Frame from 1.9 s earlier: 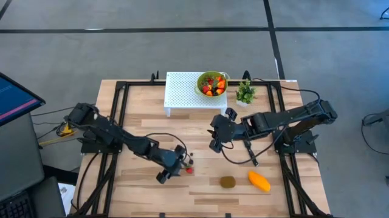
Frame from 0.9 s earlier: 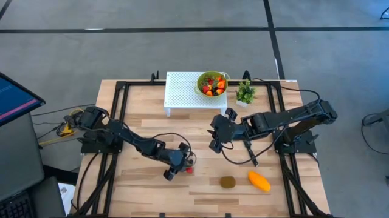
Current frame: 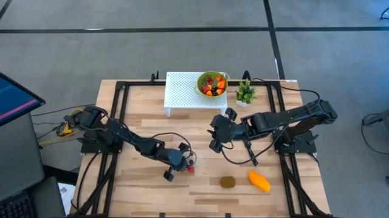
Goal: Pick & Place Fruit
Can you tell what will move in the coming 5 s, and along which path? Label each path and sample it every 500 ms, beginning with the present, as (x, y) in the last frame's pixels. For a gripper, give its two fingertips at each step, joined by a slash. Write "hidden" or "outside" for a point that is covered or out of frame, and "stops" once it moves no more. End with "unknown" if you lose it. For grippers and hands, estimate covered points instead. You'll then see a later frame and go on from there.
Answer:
red strawberry: (190, 170) (198, 156) (199, 133) (202, 130) (204, 129) (204, 128) (204, 125) (205, 115) (212, 96) (217, 84) (215, 89)
robot's left gripper: (188, 168)/(188, 168) (193, 154)/(193, 154) (195, 132)/(195, 132) (199, 130)/(199, 130) (201, 130)/(201, 130) (201, 130)/(201, 130) (201, 130)/(201, 133) (197, 121)/(198, 129) stops
robot's right gripper: (208, 130)/(210, 125) (203, 131)/(206, 126) (201, 136)/(204, 128) (201, 135)/(205, 124) (201, 133)/(205, 123) (201, 130)/(203, 125) (201, 130)/(203, 124) (203, 118)/(206, 113) (210, 91)/(214, 87) (212, 86)/(218, 80) (207, 96)/(213, 89)

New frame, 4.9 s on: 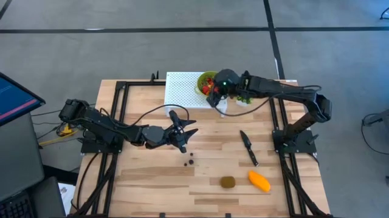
small blueberry: (185, 165) (185, 165) (185, 165) (185, 165) (185, 165) (185, 165) (185, 165) (190, 150) (198, 125) (201, 111) (203, 96)
robot's left gripper: (196, 122)/(198, 129) (196, 122)/(198, 129) (197, 137)/(197, 145) (190, 151)/(188, 159) (185, 164)/(182, 170) (187, 164)/(185, 170) (187, 166)/(186, 168) (188, 164)/(187, 166) (200, 125)/(200, 128) (203, 80)/(204, 82) (204, 74)/(205, 76)
robot's right gripper: (209, 91)/(215, 85) (202, 116)/(207, 108) (206, 137)/(212, 128) (204, 142)/(210, 133) (200, 150)/(205, 141) (199, 150)/(204, 141) (199, 150)/(204, 141) (200, 153)/(205, 144) (204, 159)/(209, 150) stops

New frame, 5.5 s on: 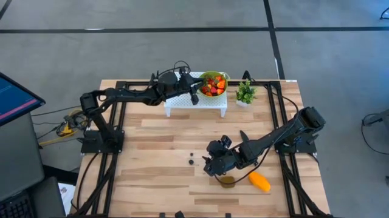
robot's left gripper: (205, 80)/(206, 82) (204, 78)/(206, 83) (205, 94)/(206, 100) (194, 141)/(191, 147) (191, 152)/(188, 157) (192, 151)/(188, 155) (192, 153)/(189, 157) (194, 154)/(191, 158) (193, 154)/(191, 157) (193, 155)/(192, 157) (196, 144)/(195, 146)

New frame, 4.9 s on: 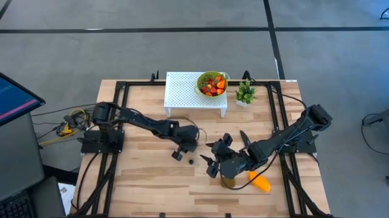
small blueberry: hidden (199, 115) (200, 86) (202, 79) hidden hidden hidden hidden hidden hidden hidden
robot's left gripper: (194, 150)/(193, 152) (201, 115)/(201, 117) (202, 82)/(203, 84) (203, 78)/(204, 80) (204, 79)/(204, 81) (203, 78)/(205, 83) (202, 97)/(202, 103) (190, 116)/(189, 122) stops
robot's right gripper: (201, 155)/(206, 145) (200, 155)/(205, 145) (200, 154)/(205, 144) (199, 153)/(204, 143) (199, 153)/(204, 143) (199, 153)/(204, 143) (199, 156)/(204, 146) (197, 167)/(200, 156) (196, 169)/(199, 160) (196, 166)/(199, 159) (197, 163)/(198, 162)

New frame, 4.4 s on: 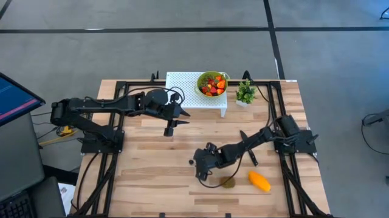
dark blackberry: (191, 162) (190, 160) (190, 160) (193, 151) (201, 123) (208, 94) (213, 83) stops
robot's right gripper: (196, 166)/(199, 158) (198, 162)/(198, 162) (198, 164)/(198, 164) (201, 153)/(201, 153) (209, 128)/(209, 128) (216, 94)/(216, 94) (218, 84)/(218, 84) (217, 86)/(218, 85) (210, 90)/(215, 84) (208, 126)/(210, 115) (218, 164)/(219, 151)

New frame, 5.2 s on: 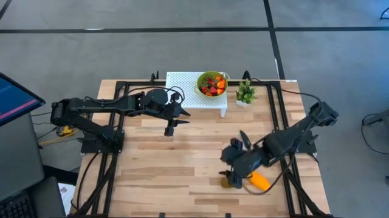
brown kiwi: (227, 182) hidden hidden hidden hidden hidden hidden hidden hidden (209, 78) (211, 77)
robot's right gripper: (219, 172)/(221, 159) (225, 188)/(225, 175) (227, 188)/(227, 175) (228, 187)/(227, 175) (233, 183)/(233, 172) (233, 183)/(233, 172) (232, 182)/(232, 173) (222, 170)/(223, 160) (206, 123)/(208, 114) (203, 85)/(208, 77) (205, 80)/(210, 73)

